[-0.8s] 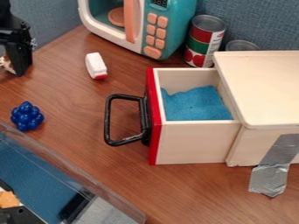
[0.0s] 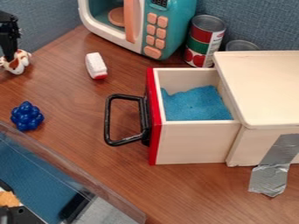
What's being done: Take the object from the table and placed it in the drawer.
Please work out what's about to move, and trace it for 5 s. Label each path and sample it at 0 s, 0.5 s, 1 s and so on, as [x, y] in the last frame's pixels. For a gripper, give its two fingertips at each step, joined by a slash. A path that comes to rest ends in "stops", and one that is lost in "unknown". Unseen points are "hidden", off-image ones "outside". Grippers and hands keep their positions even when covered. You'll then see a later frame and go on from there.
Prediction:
white and brown plush toy: [15, 62] [15, 62] [19, 60] [22, 58] [30, 52] [46, 40] [61, 27] [112, 54] [140, 66] [163, 74] [185, 81]
black robot gripper: [9, 61]/[15, 51] [5, 62]/[3, 55] [20, 70]/[0, 70] [30, 68]/[6, 70] [40, 62]/[16, 65] [47, 52]/[32, 56] [54, 41]/[47, 46] [95, 78]/[87, 84] [123, 89]/[114, 94] [146, 94]/[137, 96] [170, 99]/[160, 98]

